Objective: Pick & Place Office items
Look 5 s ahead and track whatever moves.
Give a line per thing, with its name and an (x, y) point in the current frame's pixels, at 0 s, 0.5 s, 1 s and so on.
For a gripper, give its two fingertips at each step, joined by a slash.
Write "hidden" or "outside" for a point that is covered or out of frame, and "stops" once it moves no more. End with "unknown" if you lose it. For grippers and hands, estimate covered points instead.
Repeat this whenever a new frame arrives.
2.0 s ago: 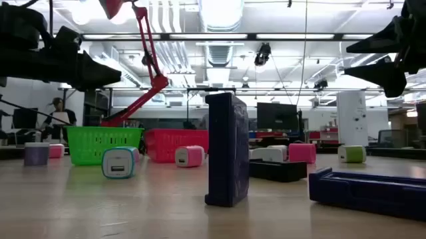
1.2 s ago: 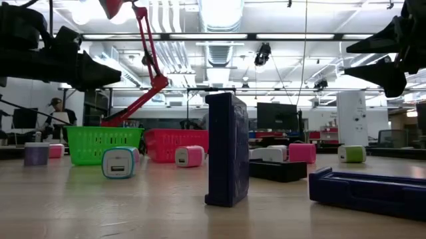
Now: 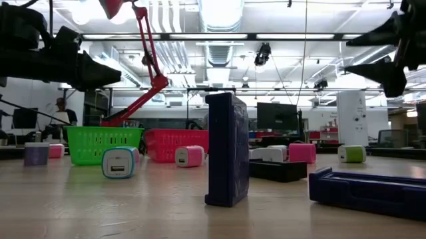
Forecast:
robot's right gripper: (347, 42)/(345, 65) outside/(341, 5) outside/(340, 11) (361, 30)/(358, 41) (389, 51)/(372, 58) (383, 65)/(366, 67) (356, 66)/(344, 72) (381, 95)/(363, 99) (387, 110)/(371, 104) (366, 131)/(349, 128) (359, 142)/(344, 139)

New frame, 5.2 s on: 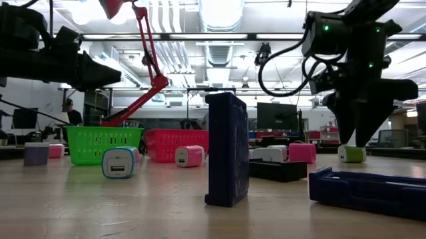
green and white USB charger: (351, 154) (352, 154) (352, 154) (345, 147) (305, 109) (266, 81) (229, 92) (192, 103) (188, 122) hidden hidden
robot's right gripper: (361, 148)/(345, 145) (361, 162)/(347, 159) (361, 163)/(352, 162) (357, 162)/(349, 160) (321, 122)/(316, 124) (257, 81)/(252, 83) (212, 103)/(208, 104) (191, 111)/(187, 111) (188, 128)/(184, 127) (193, 144)/(189, 143) (193, 147)/(190, 146)

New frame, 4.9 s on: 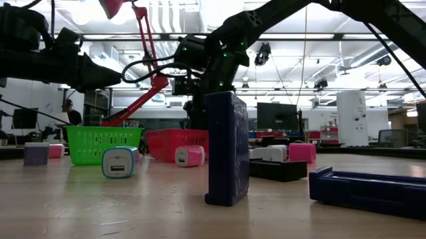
robot's right gripper: (194, 148)/(190, 146) (192, 147)/(188, 145) (190, 142)/(186, 140) (198, 100)/(195, 101) (217, 102)/(213, 100) (224, 124)/(219, 122) (228, 140)/(224, 139) (228, 151)/(224, 149) (230, 151)/(227, 150) (225, 138)/(223, 138) (215, 109)/(211, 109)

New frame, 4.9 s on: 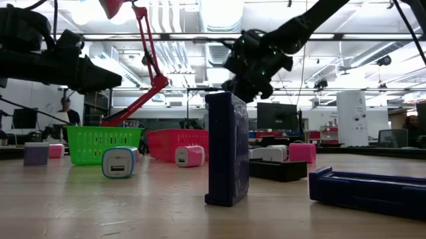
white charger with dark trim: hidden (199, 100) (194, 119) (184, 126) hidden hidden hidden hidden hidden hidden hidden
robot's right gripper: (217, 111)/(214, 111) (200, 96)/(195, 95) (194, 112)/(190, 111) (185, 126)/(182, 124) (178, 140)/(176, 138) (178, 144)/(174, 143) (178, 144)/(174, 142) (173, 113)/(169, 113) (192, 96)/(187, 99) (224, 95)/(220, 98) (242, 119)/(244, 123)

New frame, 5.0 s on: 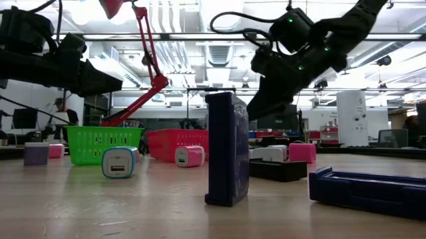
green USB charger: hidden hidden hidden hidden hidden hidden hidden (210, 98) (195, 121) hidden hidden
robot's right gripper: (241, 118)/(243, 122) (244, 128)/(250, 129) (240, 140)/(245, 140) (240, 146)/(246, 145) (237, 151)/(242, 150) (236, 148)/(241, 146) (229, 107)/(232, 107) (209, 95)/(211, 95) (193, 126)/(194, 125) (189, 133)/(190, 132) (191, 139)/(193, 137)

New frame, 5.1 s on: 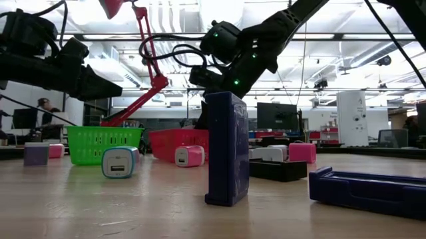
pink USB charger: (302, 153) (302, 153) (302, 153) (302, 153) (302, 153) (302, 153) (302, 153) (301, 153) (296, 147) (271, 101) (232, 92)
robot's right gripper: (191, 139)/(193, 137) (186, 132)/(187, 131) (180, 113)/(183, 113) (192, 101)/(196, 100) (247, 108)/(253, 106) (290, 129)/(294, 128) (300, 148)/(304, 146) (301, 158)/(304, 156) (298, 154)/(301, 152) (271, 102)/(274, 102) (229, 91)/(233, 93)

